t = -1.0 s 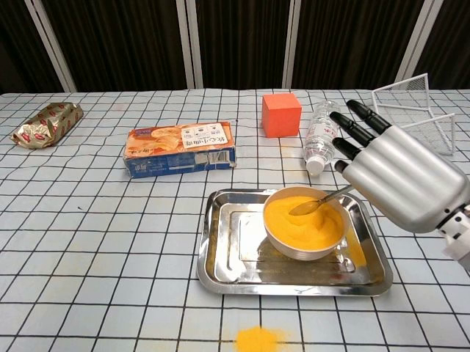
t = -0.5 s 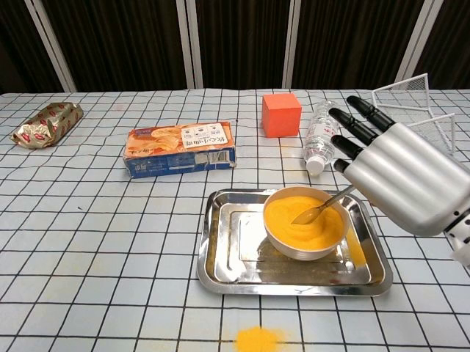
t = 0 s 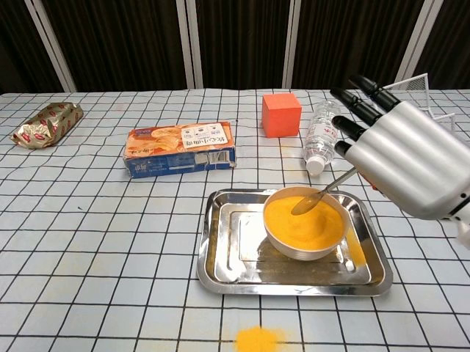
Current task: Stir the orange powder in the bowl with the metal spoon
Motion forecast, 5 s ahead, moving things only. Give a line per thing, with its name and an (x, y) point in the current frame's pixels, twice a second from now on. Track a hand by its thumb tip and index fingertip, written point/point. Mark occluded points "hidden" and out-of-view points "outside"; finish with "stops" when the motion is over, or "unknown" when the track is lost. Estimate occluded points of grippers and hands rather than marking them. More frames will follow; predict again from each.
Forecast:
metal spoon: (336, 183) (351, 190) (355, 203) (356, 204) (350, 197) (349, 190) (348, 194) (348, 186) (354, 179) (355, 186) (365, 173)
five-fingered robot hand: (361, 171)/(354, 163) (376, 178)/(368, 170) (380, 191)/(372, 183) (380, 192)/(371, 186) (372, 185)/(363, 178) (373, 177)/(364, 171) (373, 180)/(363, 174) (374, 170)/(363, 165) (379, 163)/(368, 157) (382, 171)/(371, 164) (390, 161)/(384, 154)

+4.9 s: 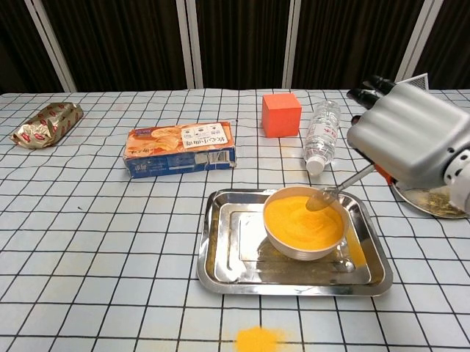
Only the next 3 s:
metal spoon: (353, 180) (410, 147) (464, 161) (465, 173) (462, 187) (460, 193) (460, 193)
five-fingered robot hand: (377, 167)/(371, 161) (441, 134)/(436, 128) outside outside outside outside outside

